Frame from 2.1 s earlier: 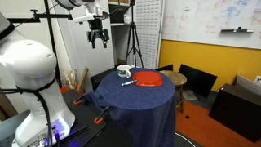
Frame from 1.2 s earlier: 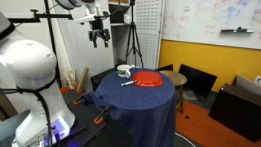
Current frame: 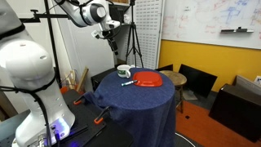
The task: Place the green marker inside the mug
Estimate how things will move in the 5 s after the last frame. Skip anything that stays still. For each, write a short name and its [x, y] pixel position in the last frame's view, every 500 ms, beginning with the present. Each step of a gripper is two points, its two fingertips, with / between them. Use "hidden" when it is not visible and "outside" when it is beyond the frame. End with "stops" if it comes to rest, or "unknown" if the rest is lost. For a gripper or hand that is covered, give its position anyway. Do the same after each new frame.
gripper: [117, 54]/[114, 51] [121, 60]/[118, 57] [126, 66]/[123, 62] [126, 73]/[122, 68] [127, 77]/[123, 72] [131, 80]/[128, 74] [133, 82]/[129, 76] [132, 83]/[129, 78] [131, 85]/[129, 80] [131, 84]/[131, 83] [132, 84]/[132, 83]

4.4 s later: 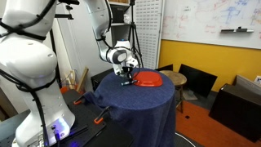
green marker: [129, 82] [130, 80] [130, 78] [130, 73] [128, 67] [127, 63] [125, 59] [126, 57] [127, 56] [128, 57] [129, 58]
gripper: [131, 84]/[130, 83] [132, 84]/[132, 83] [132, 81]/[132, 80] [132, 74]/[131, 73] [130, 67]/[129, 66] [128, 62]/[127, 62] [127, 59]/[126, 59] [127, 57]/[126, 57] [129, 56]/[128, 56] [130, 57]/[129, 57] [131, 58]/[130, 58]

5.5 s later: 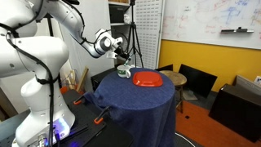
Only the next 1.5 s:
green marker: [128, 60] [127, 65] [126, 69] [126, 69]
gripper: [130, 59]/[129, 59] [132, 59]/[128, 59] [134, 58]/[129, 57] [136, 56]/[131, 54]

